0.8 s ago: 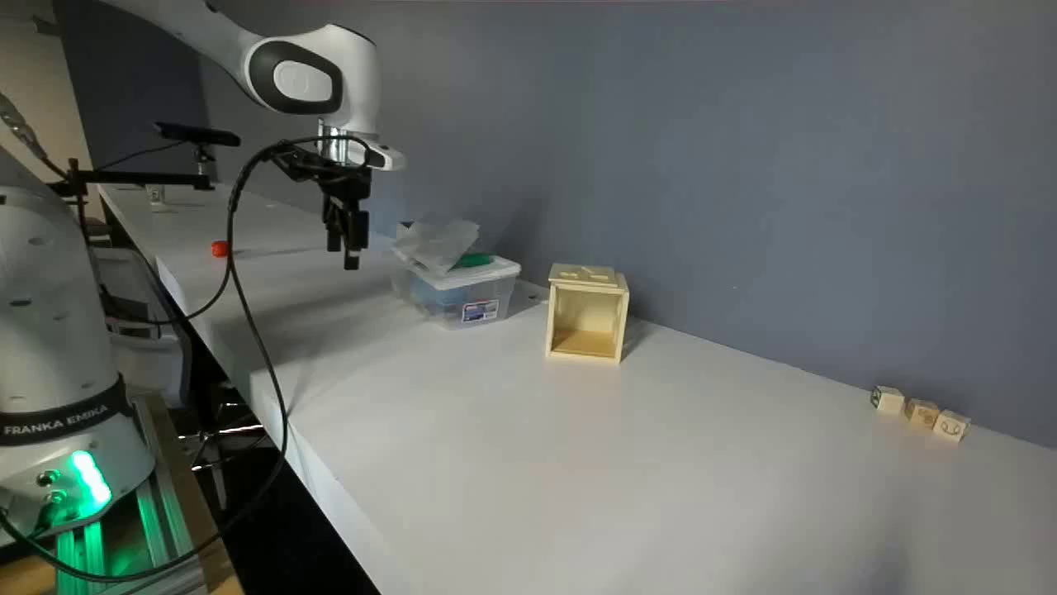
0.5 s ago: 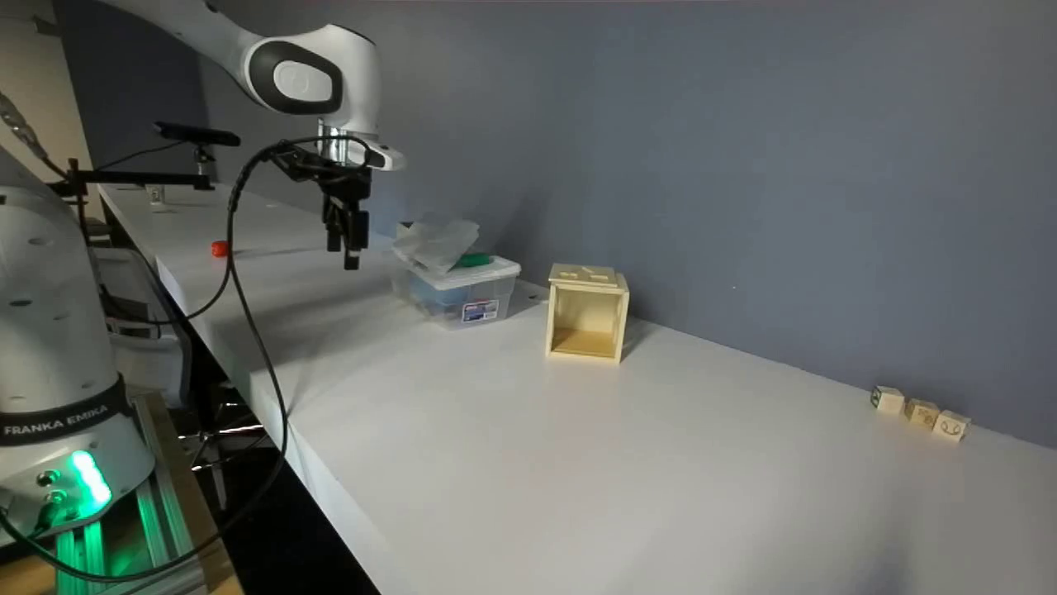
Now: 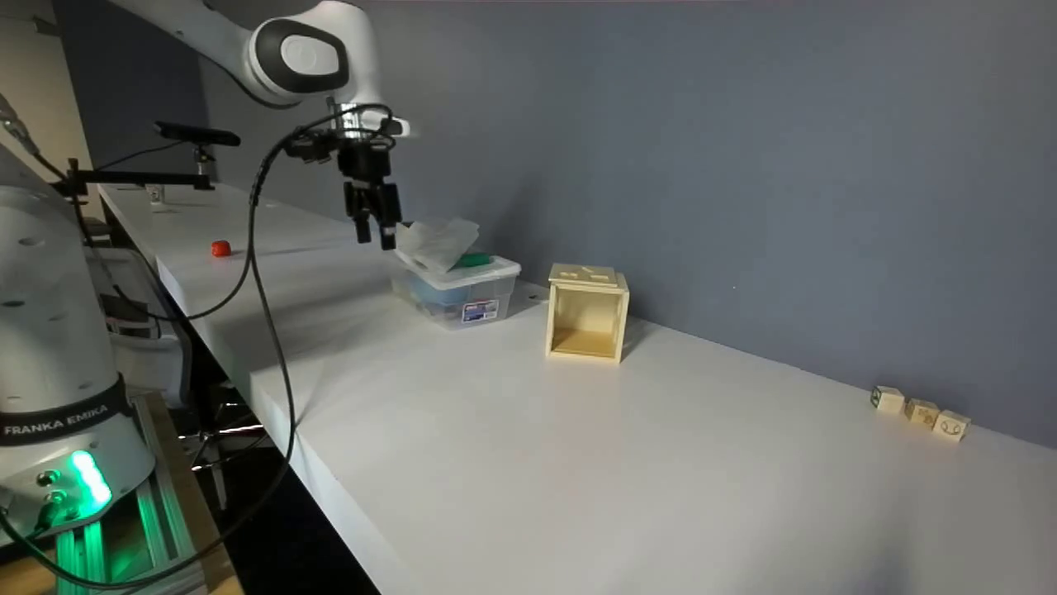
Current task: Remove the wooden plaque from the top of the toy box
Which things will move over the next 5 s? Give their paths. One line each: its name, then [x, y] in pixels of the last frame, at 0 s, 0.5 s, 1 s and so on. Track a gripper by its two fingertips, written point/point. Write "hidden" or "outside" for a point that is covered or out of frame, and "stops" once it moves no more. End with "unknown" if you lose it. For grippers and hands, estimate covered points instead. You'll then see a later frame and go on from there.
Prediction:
gripper: [389, 249]/[367, 243] [468, 213]/[437, 228] [540, 203]/[507, 233] [565, 203]/[535, 239] [564, 206]/[535, 242] [557, 224]/[533, 260] [559, 243]/[536, 275] [563, 260]/[551, 277] [558, 254]/[542, 278] stops

